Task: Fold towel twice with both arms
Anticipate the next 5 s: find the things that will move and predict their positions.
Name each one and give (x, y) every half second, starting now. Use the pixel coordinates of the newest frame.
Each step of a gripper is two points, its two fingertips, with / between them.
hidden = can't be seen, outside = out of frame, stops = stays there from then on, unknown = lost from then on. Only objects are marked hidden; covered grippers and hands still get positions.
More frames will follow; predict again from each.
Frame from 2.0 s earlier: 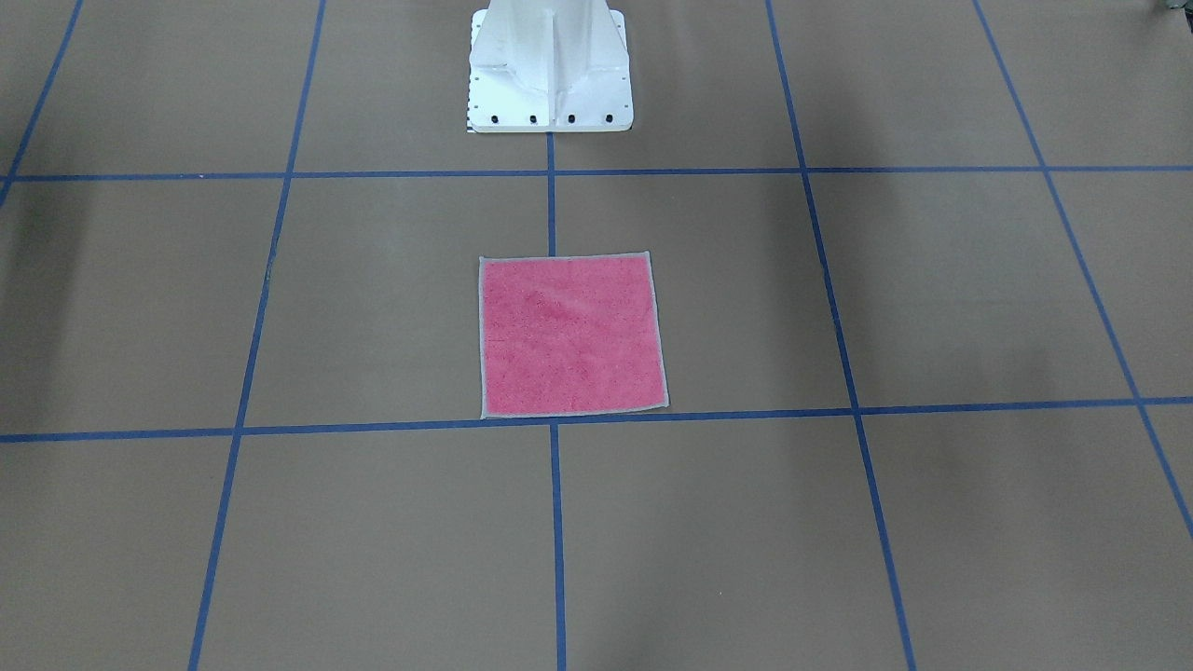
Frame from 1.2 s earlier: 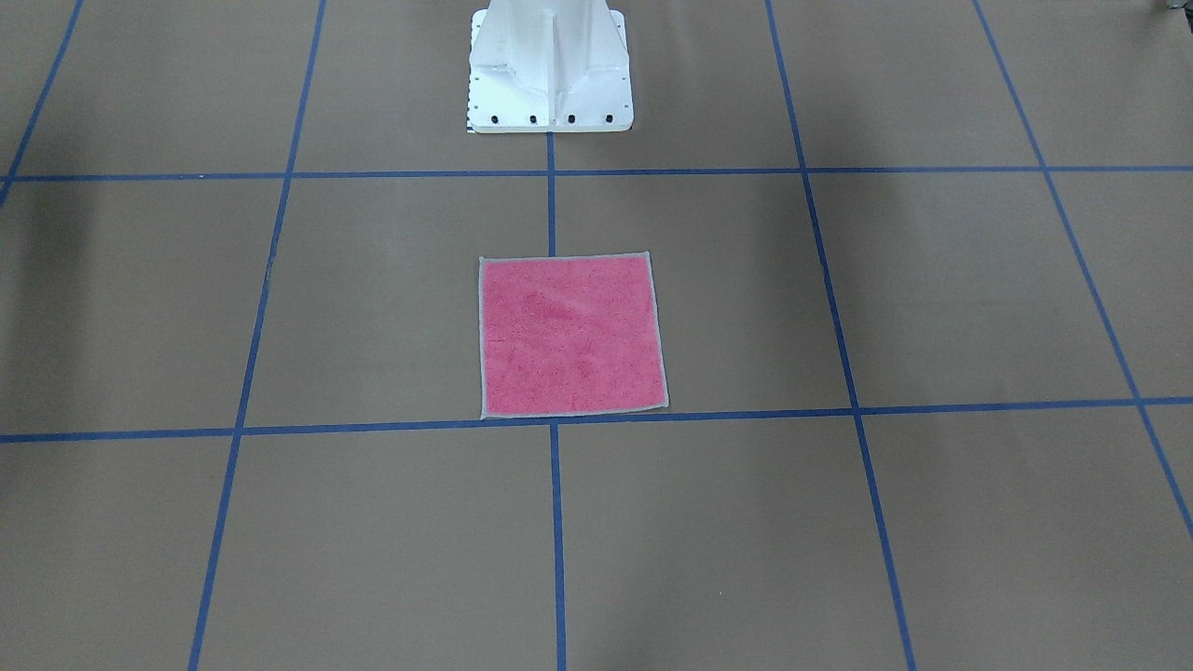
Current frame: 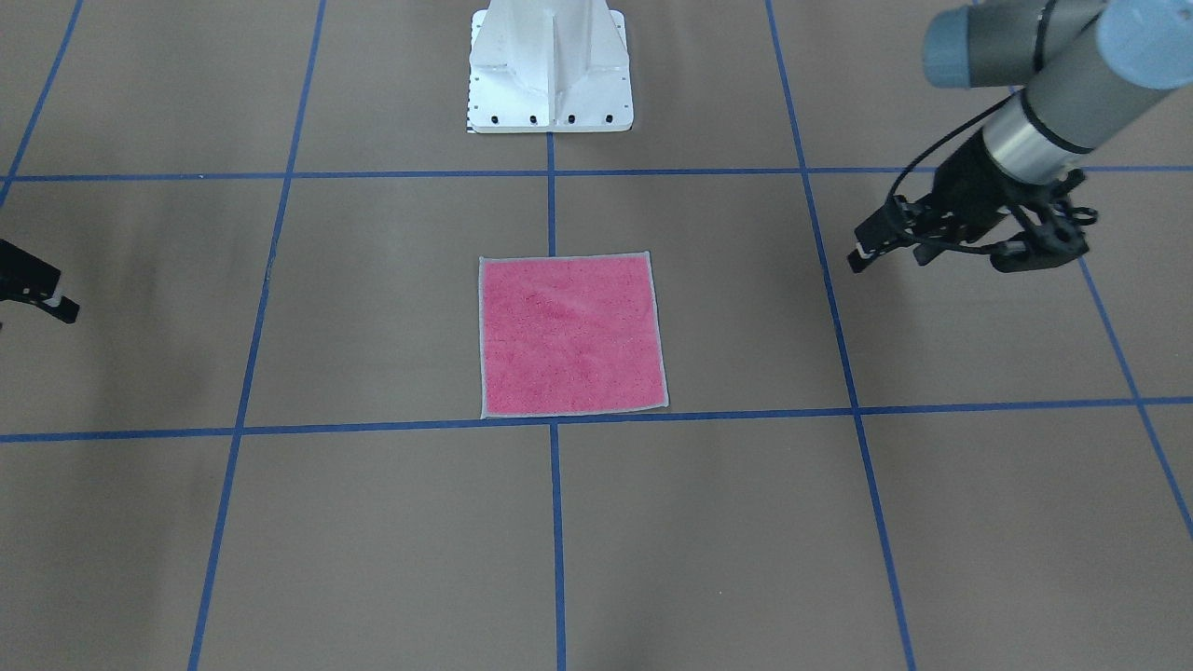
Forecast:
robot's left gripper: (921, 262)/(860, 267) (758, 260)/(709, 271) (690, 256)/(645, 268) (666, 262)/(621, 273) (658, 255)/(613, 265) (650, 251)/(610, 260) (642, 254)/(614, 260) (631, 256)/(621, 258) (625, 256)/(625, 256) stops
robot's right gripper: (55, 316)/outside (215, 306)/(152, 322) (318, 292)/(260, 306) (363, 276)/(309, 293) (368, 272)/(314, 289) (369, 270)/(315, 289) (369, 270)/(315, 289) (367, 271)/(313, 290) (367, 269)/(313, 288) (413, 260)/(360, 275) (483, 258)/(431, 268)

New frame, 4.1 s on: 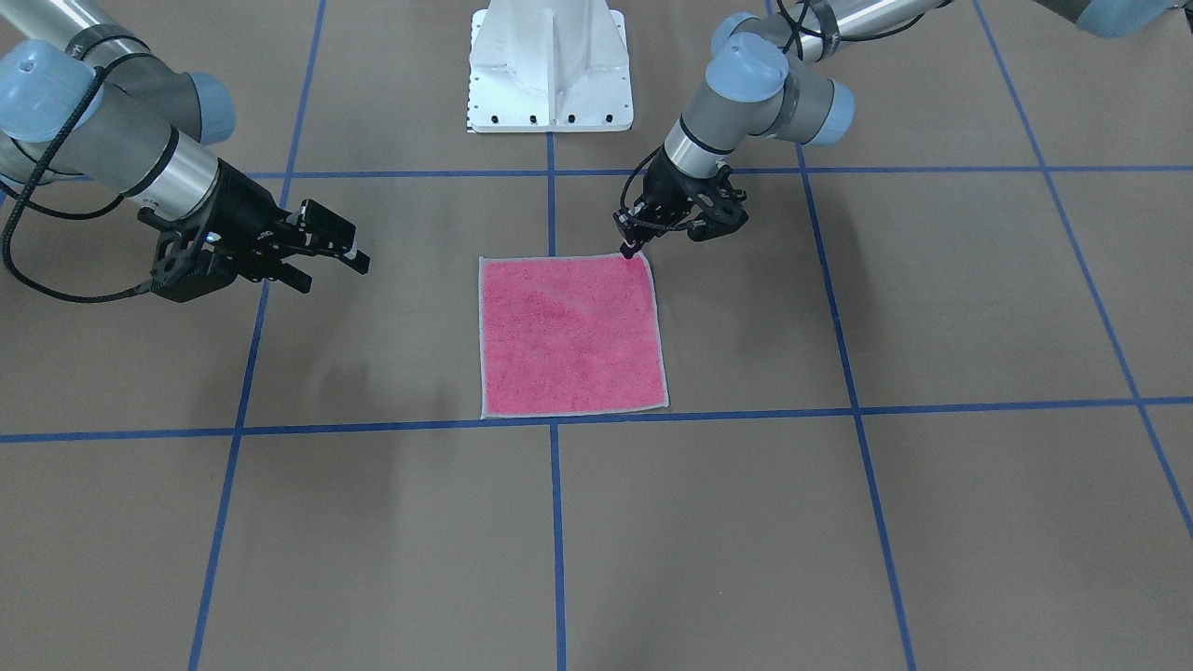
robot's right gripper: (367, 269)/(313, 288) (422, 259)/(369, 273) (487, 258)/(434, 268) (501, 255)/(454, 264) (508, 257)/(468, 264) stops

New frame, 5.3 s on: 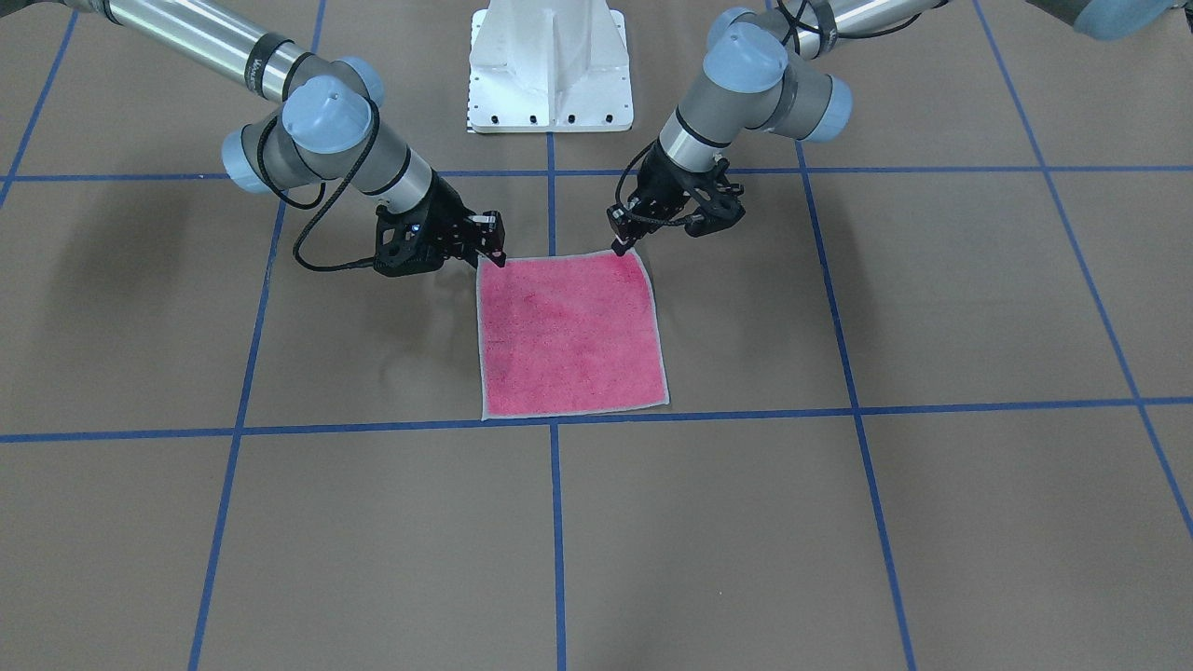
robot's left gripper: (617, 253)/(617, 253) (617, 253)/(617, 253) (616, 252)/(616, 252) (615, 241)/(615, 241) (624, 246)/(624, 246) (626, 276)/(626, 276) (633, 299)/(633, 299) (642, 317)/(642, 317) (633, 331)/(633, 331) (641, 346)/(641, 346) (645, 351)/(645, 351)
robot's right gripper: (507, 262)/(479, 267) (495, 265)/(494, 265) (502, 256)/(501, 256) (512, 231)/(512, 231) (509, 232)/(508, 232) (501, 255)/(500, 255) (503, 292)/(502, 292) (501, 319)/(500, 319) (495, 327)/(494, 327) (489, 336)/(488, 336) (482, 351)/(481, 351)

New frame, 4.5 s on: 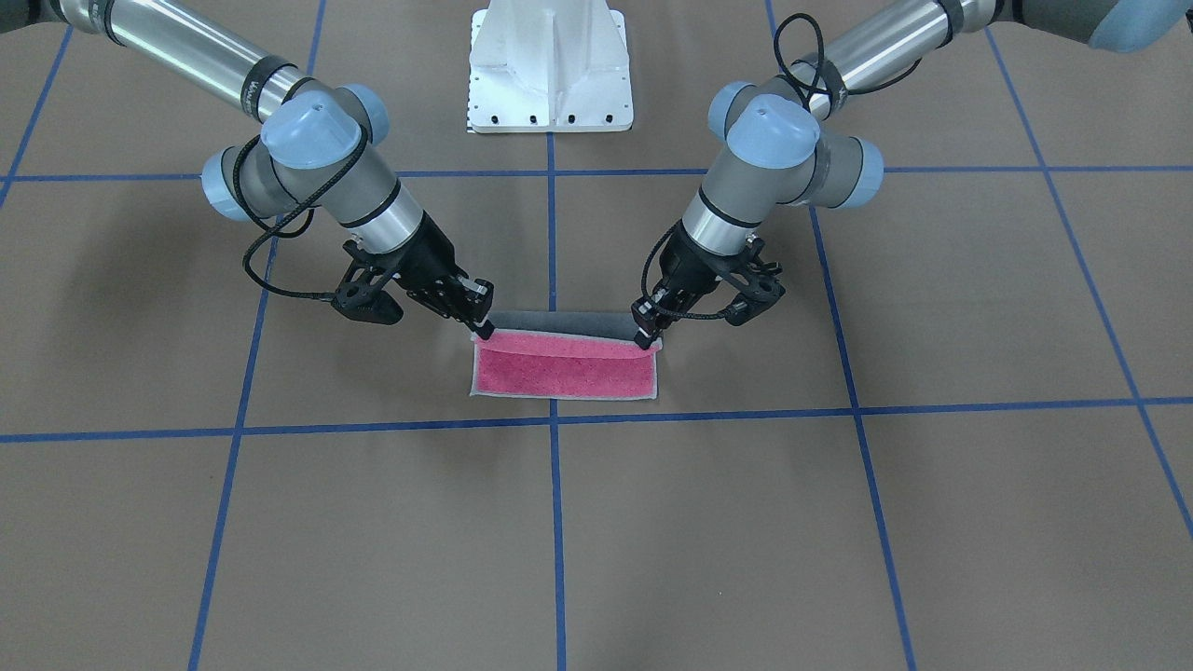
robot's left gripper: (640, 346)/(640, 346) (645, 351)/(645, 351) (641, 351)/(641, 351) (636, 362)/(636, 362) (635, 363)/(635, 363) (649, 353)/(617, 371) (665, 359)/(624, 383) (713, 365)/(674, 396) (718, 365)/(679, 396) stops
robot's right gripper: (490, 334)/(489, 334) (481, 350)/(481, 350) (496, 358)/(496, 358) (495, 363)/(494, 363) (504, 368)/(480, 363) (510, 368)/(460, 359) (514, 359)/(464, 351) (505, 342)/(451, 330) (499, 329)/(442, 318) (503, 327)/(449, 316) (498, 328)/(459, 320)

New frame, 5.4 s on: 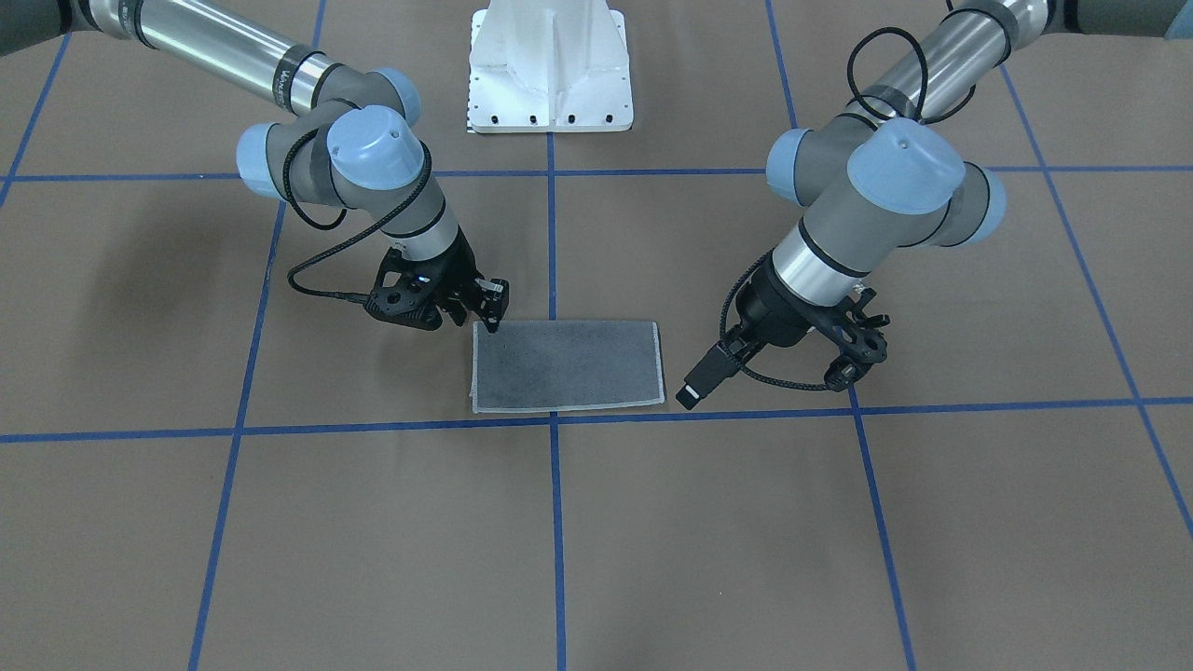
pink and grey towel: (567, 365) (567, 365) (567, 365) (566, 361) (560, 325) (571, 289) (590, 254) stops
robot's left gripper: (721, 371)/(683, 403) (721, 371)/(683, 403) (721, 371)/(683, 403) (723, 372)/(685, 405) (728, 373)/(690, 405) (741, 373)/(703, 404) (744, 373)/(705, 403) (744, 373)/(706, 403) (744, 370)/(706, 400) (751, 333)/(721, 366) (685, 257)/(652, 282)
robot's right gripper: (496, 328)/(463, 322) (487, 330)/(471, 327) (479, 332)/(479, 332) (486, 310)/(486, 310) (521, 225)/(521, 225) (580, 164)/(580, 164) (610, 166)/(610, 166) (630, 166)/(607, 166) (637, 178)/(580, 179) (518, 251)/(461, 248) (417, 341)/(362, 330)

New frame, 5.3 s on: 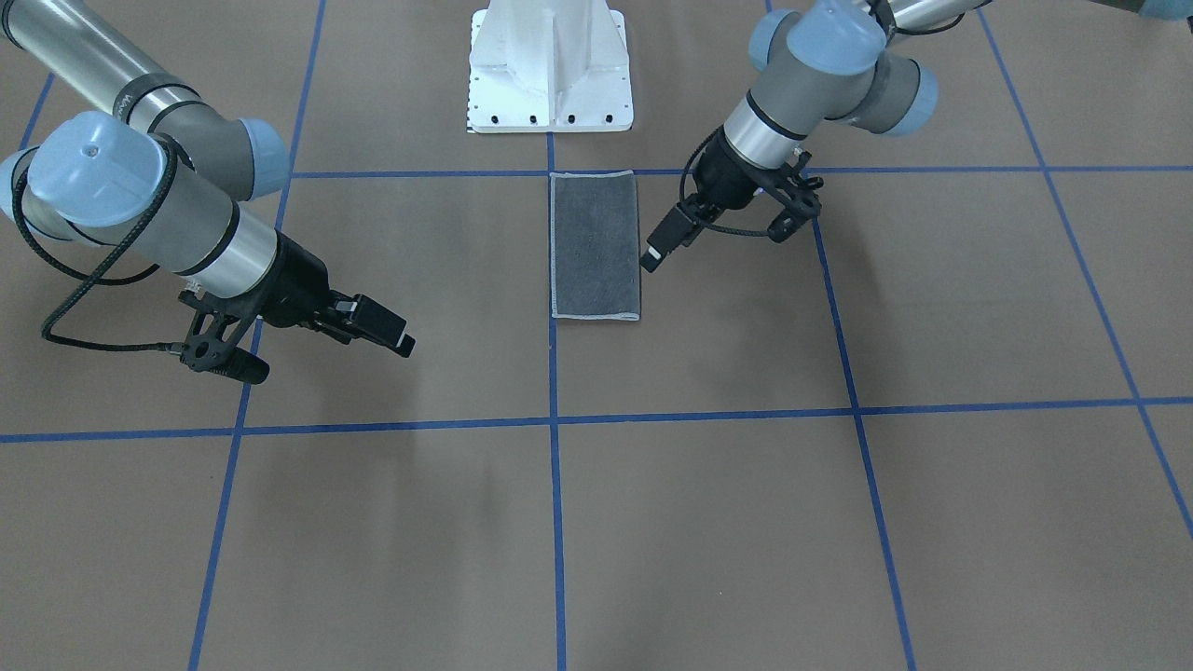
robot's left gripper: (667, 211)/(631, 229) (661, 171)/(614, 182) (649, 166)/(602, 177) (643, 173)/(598, 180) (652, 175)/(609, 179) (646, 183)/(606, 188) stops

